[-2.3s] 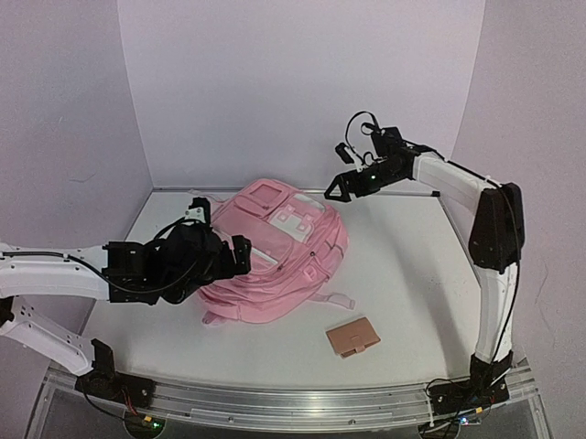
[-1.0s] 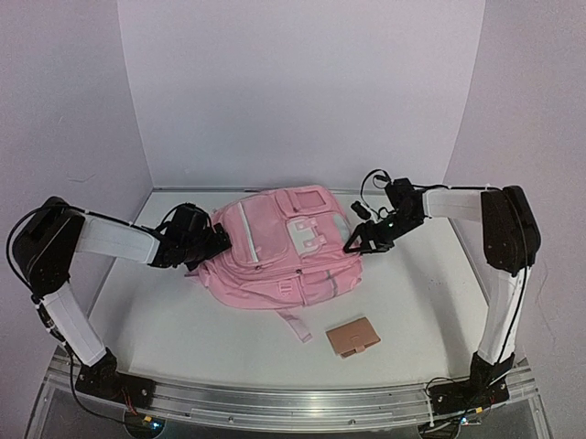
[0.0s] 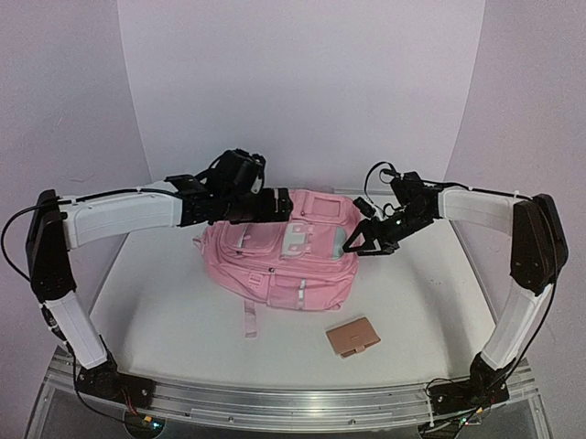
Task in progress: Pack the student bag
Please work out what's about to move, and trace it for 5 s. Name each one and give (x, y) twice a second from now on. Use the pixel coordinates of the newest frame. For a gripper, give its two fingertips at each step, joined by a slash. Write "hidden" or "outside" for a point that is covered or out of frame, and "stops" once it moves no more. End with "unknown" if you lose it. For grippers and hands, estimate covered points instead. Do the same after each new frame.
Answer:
brown leather wallet: (353, 337) (353, 337) (353, 337) (353, 337) (353, 337) (353, 337) (353, 337) (350, 338) (346, 338) (342, 307) (338, 287)
left gripper: (289, 194)/(289, 216) (314, 230)/(310, 245) (301, 238)/(296, 251) (268, 231)/(266, 243) (260, 227)/(259, 240) (265, 225)/(264, 239) (269, 222)/(269, 238) (266, 223)/(266, 239) (267, 228)/(267, 243) (292, 257)/(292, 263) (329, 291)/(328, 295)
right gripper: (342, 248)/(346, 252) (338, 246)/(351, 252) (334, 246)/(351, 253) (330, 248)/(348, 253) (338, 263)/(353, 267) (355, 287)/(364, 290) (370, 312)/(374, 314) (366, 324)/(370, 327) (359, 321)/(363, 325) (355, 292)/(358, 296) (348, 270)/(352, 274)

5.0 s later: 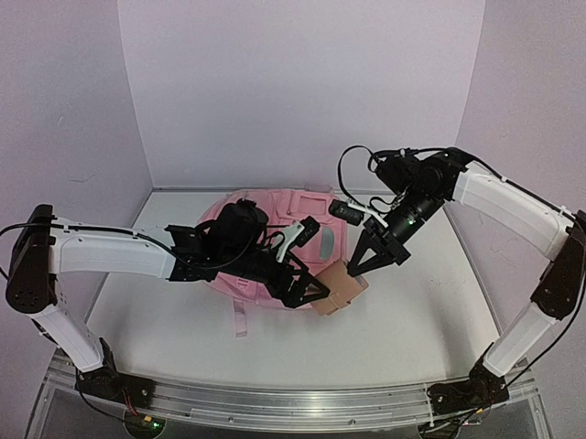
brown leather wallet: (338, 287) (343, 299) (348, 318) (349, 320) (347, 321) (345, 323) (345, 323) (347, 322) (352, 308) (361, 257) (368, 201)
left gripper: (329, 291)/(328, 295) (320, 293)/(319, 297) (306, 290)/(305, 295) (294, 272)/(293, 276) (296, 269)/(294, 274) (306, 278)/(304, 283) (318, 302)/(317, 307) (329, 325)/(329, 332) (341, 328)/(342, 335) (331, 293)/(330, 297) (309, 218)/(308, 224)
right gripper: (348, 270)/(352, 274) (357, 285)/(360, 289) (370, 311)/(374, 314) (358, 310)/(362, 313) (351, 306)/(355, 308) (360, 300)/(363, 303) (360, 309)/(367, 313) (356, 320)/(371, 324) (356, 311)/(370, 313) (366, 265)/(370, 269) (374, 212)/(378, 215)

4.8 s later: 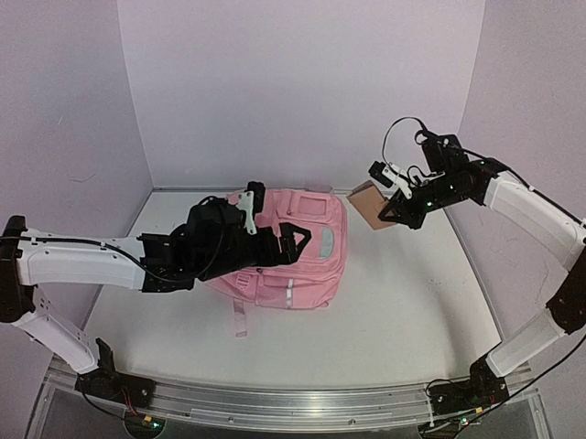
brown leather wallet: (373, 205) (360, 197) (350, 200) (346, 205) (343, 212) (342, 213) (341, 218) (337, 231) (328, 222) (332, 212) (333, 213)
left gripper: (310, 232)/(309, 238) (309, 200)/(308, 209) (319, 203)/(317, 232) (328, 191)/(331, 222) (331, 195)/(335, 222) (332, 198)/(336, 219) (331, 209)/(334, 223) (325, 228)/(325, 234) (311, 220)/(311, 223) (312, 210)/(312, 214) (315, 209)/(315, 213)
right gripper: (378, 216)/(382, 219) (367, 206)/(371, 210) (360, 208)/(364, 212) (357, 211)/(361, 215) (354, 216)/(358, 220) (353, 218)/(357, 222) (351, 225)/(356, 229) (347, 241)/(356, 246) (358, 209)/(362, 216) (350, 204)/(356, 213) (346, 210)/(348, 214)

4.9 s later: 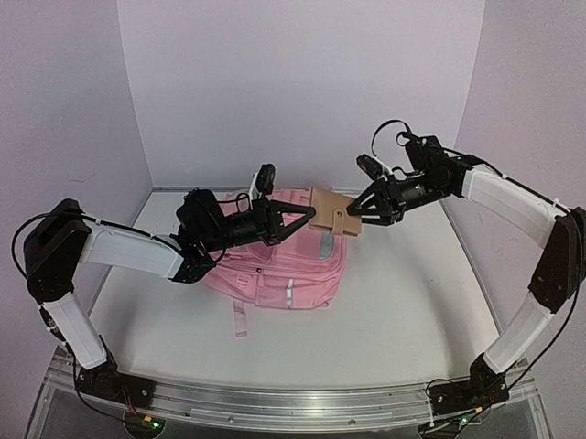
pink backpack: (271, 249) (271, 249) (271, 249) (271, 249) (274, 249) (279, 249) stops
brown leather wallet: (335, 212) (328, 215) (320, 217) (270, 223) (257, 237) (254, 245) (255, 245) stops
left gripper: (315, 210)/(315, 214) (314, 206)/(314, 210) (306, 209)/(306, 212) (262, 214)/(262, 218) (252, 227)/(252, 231) (252, 235)/(252, 239) stops
right gripper: (347, 209)/(349, 214) (344, 211)/(345, 215) (338, 216)/(341, 220) (331, 261)/(347, 266) (338, 265)/(345, 268) (350, 250)/(352, 254) (316, 246)/(320, 250) (288, 253)/(292, 256) (281, 253)/(286, 257) (285, 253)/(289, 257) (289, 244)/(293, 247)

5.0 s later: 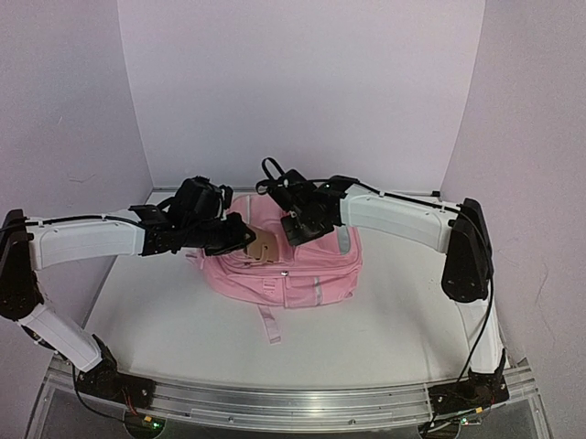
pink backpack: (283, 249) (284, 249) (287, 249) (289, 249) (292, 249) (292, 249) (292, 249) (293, 249) (295, 247) stops
brown leather wallet: (259, 244) (275, 235) (283, 237) (286, 235) (287, 232) (293, 241) (297, 242) (299, 238) (303, 235) stops
left gripper: (255, 235)/(255, 240) (268, 226)/(268, 230) (274, 230)/(274, 234) (277, 229)/(277, 232) (279, 225)/(279, 228) (285, 234)/(285, 238) (290, 235)/(290, 239) (294, 232)/(294, 235) (298, 228)/(298, 232) (302, 227)/(302, 231) (303, 230)/(302, 234)
right gripper: (289, 243)/(293, 246) (295, 241)/(298, 244) (299, 241)/(301, 244) (302, 241)/(305, 243) (305, 240)/(308, 243) (306, 240)/(309, 243) (307, 239)/(310, 242) (309, 237)/(312, 240) (311, 235)/(314, 238) stops

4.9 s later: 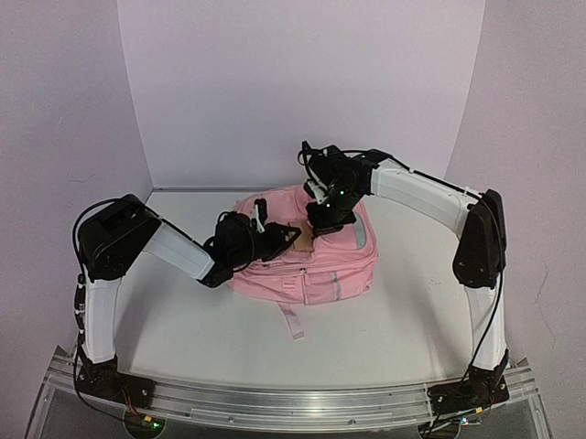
pink backpack: (299, 245) (296, 249) (290, 253) (285, 256) stops
brown leather wallet: (305, 236) (309, 241) (305, 244) (299, 248) (294, 251) (294, 251) hidden hidden hidden hidden hidden
left gripper: (301, 230)/(300, 233) (309, 232)/(309, 236) (302, 234)/(301, 240) (293, 236)/(292, 241) (285, 239)/(283, 243) (286, 242)/(285, 247) (297, 243)/(296, 247) (288, 241)/(287, 244) (258, 230)/(257, 234) (260, 237)/(260, 241) (264, 237)/(263, 242)
right gripper: (313, 234)/(316, 237) (310, 234)/(313, 237) (302, 239)/(304, 242) (294, 244)/(297, 246) (289, 247)/(292, 250) (291, 248)/(294, 251) (294, 247)/(297, 250) (293, 250)/(299, 252) (285, 262)/(299, 262) (289, 260)/(295, 262) (293, 252)/(297, 254)

